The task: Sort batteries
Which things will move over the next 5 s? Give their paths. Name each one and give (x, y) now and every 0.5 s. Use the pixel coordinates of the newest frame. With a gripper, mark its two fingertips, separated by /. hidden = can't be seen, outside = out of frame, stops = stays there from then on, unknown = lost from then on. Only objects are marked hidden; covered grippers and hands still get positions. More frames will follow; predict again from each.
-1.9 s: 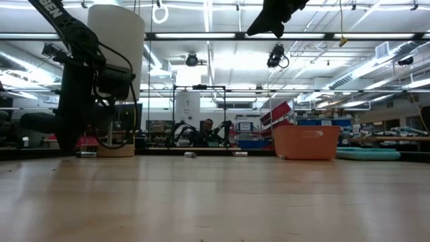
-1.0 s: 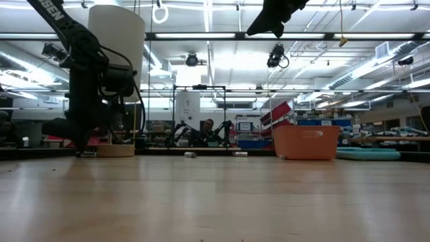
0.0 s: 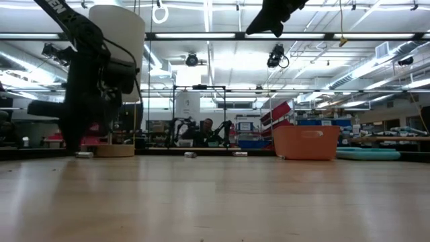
silver and black battery: (84, 155) (77, 155) (67, 155) (62, 155) (60, 154) (64, 140) (70, 76) hidden hidden hidden hidden
robot's left gripper: (71, 154)/(71, 154) (87, 146)/(85, 147) (76, 153)/(64, 157) (71, 157)/(59, 161) (64, 158)/(63, 158) (68, 146)/(67, 146) (93, 79)/(92, 78) outside outside outside outside
robot's right gripper: (246, 31)/(246, 31) (244, 28)/(244, 28) (243, 24)/(243, 24) (243, 24)/(243, 24) (243, 24)/(243, 24) (244, 25)/(244, 25) (244, 25)/(244, 25) (241, 27)/(241, 27) (239, 29)/(239, 29) (237, 23)/(237, 23) (236, 21)/(236, 21)

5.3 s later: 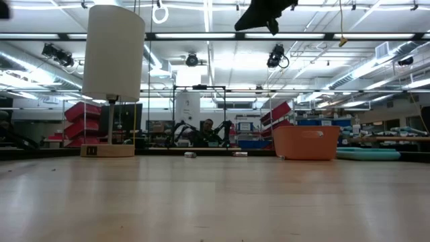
robot's left gripper: outside outside outside (107, 15)/(109, 20) (104, 32)/(105, 37) (104, 33)/(106, 38) (104, 35)/(107, 39) (103, 43)/(105, 47) (104, 41)/(106, 44) stops
robot's right gripper: (234, 27)/(234, 27) (199, 53)/(199, 53) (187, 83)/(187, 83) (190, 118)/(190, 118) (190, 117)/(190, 117) (187, 128)/(187, 128) (182, 133)/(182, 133) (186, 128)/(188, 129) (196, 130)/(201, 130) (189, 137)/(198, 137) (189, 138)/(195, 136)

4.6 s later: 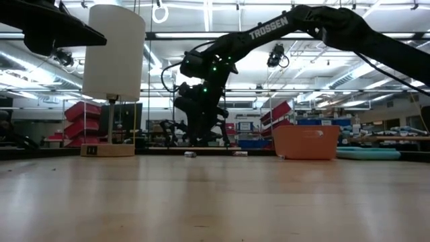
robot's right gripper: (189, 137)/(198, 137) (188, 140)/(192, 137) (188, 147)/(192, 145) (191, 152)/(199, 151) (186, 155)/(193, 155) (186, 155)/(192, 154) (188, 156)/(192, 155) (188, 155)/(190, 154) (193, 151)/(194, 150) (195, 138)/(195, 138) (201, 146)/(202, 145)

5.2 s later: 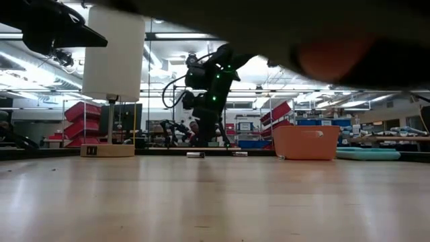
robot's left gripper: (105, 41)/(107, 44) (105, 41)/(107, 44) (105, 38)/(108, 41) (106, 38)/(108, 41) (106, 38)/(108, 41) (106, 38)/(108, 41) (106, 38)/(109, 40) (106, 39)/(108, 41) (106, 41)/(108, 43) (106, 46)/(108, 48) (137, 51)/(137, 51)
robot's right gripper: (198, 146)/(201, 145) (199, 154)/(202, 153) (200, 154)/(202, 153) (202, 155)/(202, 154) (202, 155)/(201, 154) (190, 139)/(191, 138) (195, 141)/(195, 141) (199, 143)/(199, 143) (197, 143)/(197, 143) (193, 139)/(193, 139) (201, 63)/(201, 63)

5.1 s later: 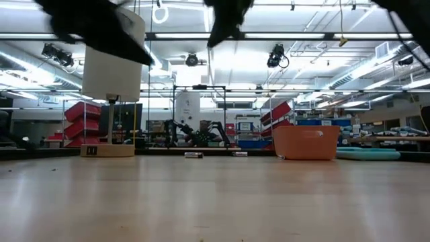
robot's left gripper: (151, 61)/(151, 61) (187, 102)/(187, 102) (189, 136)/(189, 136) (191, 145)/(191, 145) (193, 153)/(193, 153) (198, 155)/(198, 155) (200, 141)/(200, 141) (201, 149)/(201, 149) (205, 149)/(205, 149) (205, 141)/(205, 141) (196, 149)/(196, 149)
robot's right gripper: (207, 49)/(207, 49) (236, 26)/(236, 26) (240, 31)/(240, 31) (237, 28)/(237, 28) (232, 33)/(232, 33) (225, 58)/(225, 58) (226, 65)/(226, 65) stops

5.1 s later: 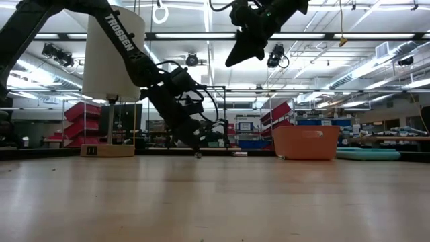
silver and black battery: (198, 155) (198, 155) (220, 156) (243, 156) (264, 156) (279, 157) (286, 157) stops
silver and black battery: (282, 157) (282, 157) (282, 157) (282, 157) (282, 157) (286, 157) (291, 157) stops
table lamp with white shade: (112, 81) (112, 81) (112, 81) (112, 81) (110, 80) (102, 78) (100, 77) (107, 79) (112, 81) stops
orange plastic basket: (306, 143) (306, 143) (306, 143) (306, 143) (308, 143) (311, 143) (314, 143) stops
robot's left gripper: (197, 149)/(197, 149) (194, 155)/(194, 155) (204, 144)/(204, 144) (212, 125)/(212, 125) (177, 86)/(177, 86) (162, 73)/(162, 73) (156, 68)/(156, 68) (172, 52)/(172, 52) (171, 2)/(171, 2) outside outside
robot's right gripper: (226, 64)/(226, 64) (226, 64)/(226, 64) (226, 64)/(226, 64) (241, 117)/(241, 117) (261, 147)/(261, 147) (271, 152)/(271, 152) (282, 151)/(282, 151) (281, 150)/(281, 150) (286, 145)/(286, 145) (284, 154)/(284, 154) (287, 150)/(287, 150)

